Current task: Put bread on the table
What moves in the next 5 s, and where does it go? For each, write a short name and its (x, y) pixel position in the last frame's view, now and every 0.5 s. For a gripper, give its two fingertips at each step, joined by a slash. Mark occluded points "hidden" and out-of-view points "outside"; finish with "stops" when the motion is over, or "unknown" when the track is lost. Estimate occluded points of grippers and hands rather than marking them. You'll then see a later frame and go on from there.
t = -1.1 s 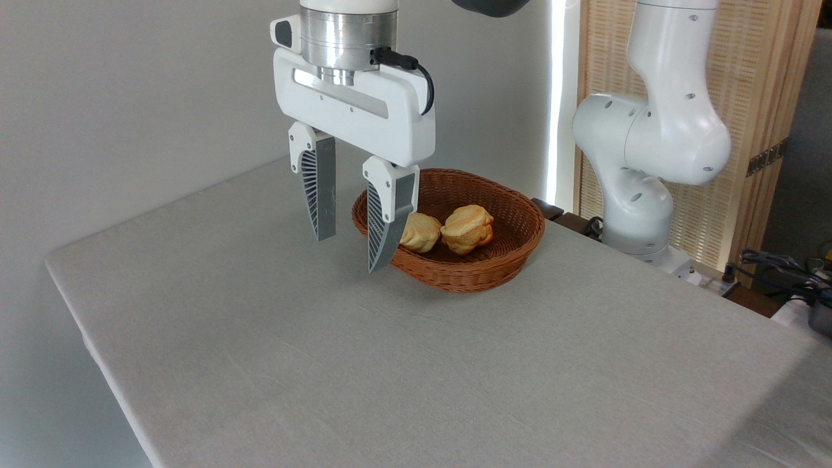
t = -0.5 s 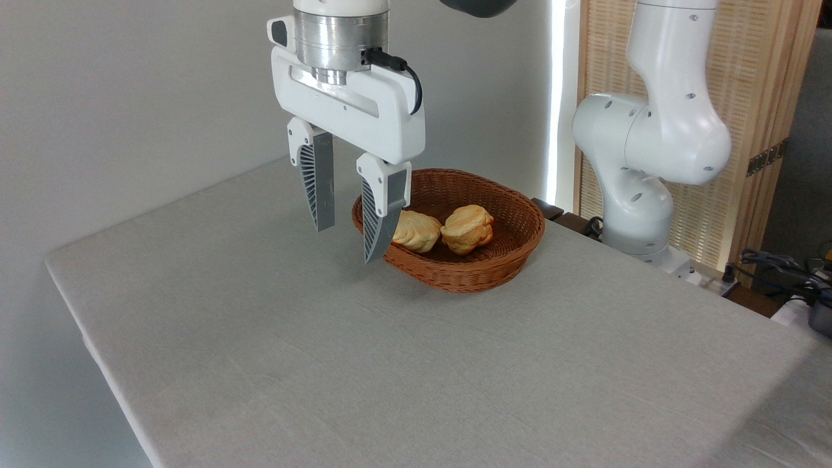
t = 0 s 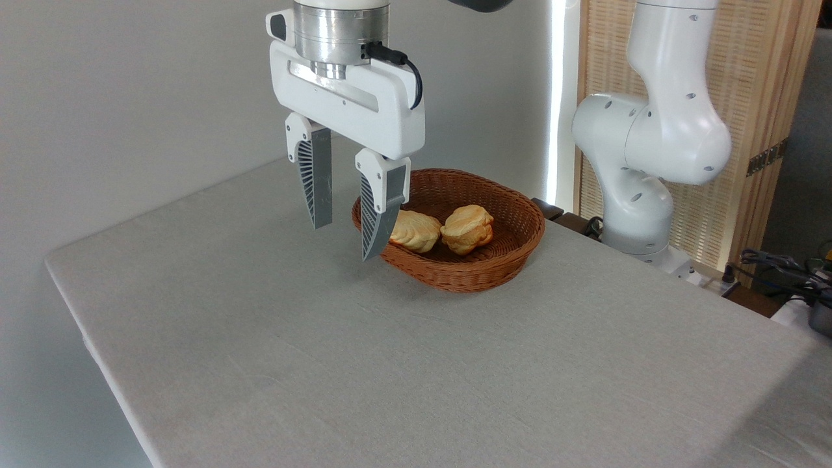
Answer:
braided bread loaf: (411, 231) (411, 231) (411, 231) (411, 231) (410, 231) (409, 231) (410, 231) (406, 230) (399, 229) (370, 211) (316, 217)
white gripper with gray fingers: (322, 227)/(370, 259) (350, 215)/(388, 245) (377, 203)/(406, 230) (388, 205)/(414, 232) (392, 219)/(414, 244) (391, 222)/(410, 243) (387, 225)/(403, 244) (382, 223)/(397, 240) (376, 218)/(389, 233) (352, 190)/(364, 204) (298, 192)/(311, 208)

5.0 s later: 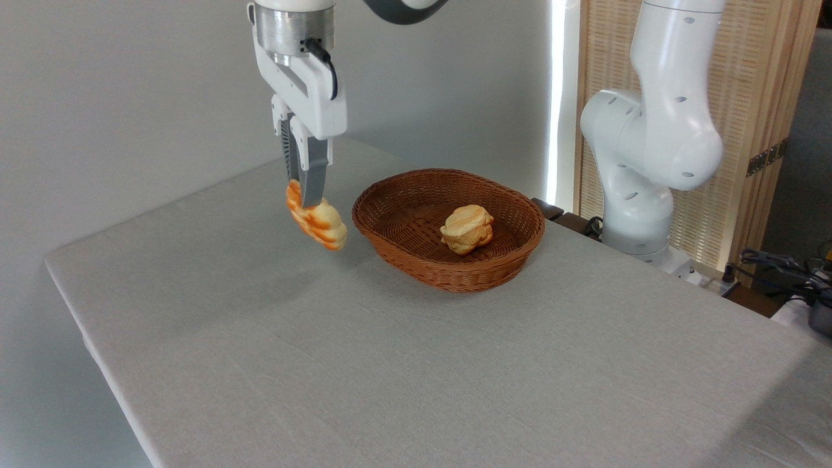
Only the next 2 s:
braided bread loaf: (316, 217) (317, 274) (317, 330) (386, 340) (394, 354)
white gripper with gray fingers: (298, 192)/(311, 208) (293, 204)/(308, 221) (289, 216)/(306, 234) (288, 212)/(320, 245) (305, 218)/(341, 250)

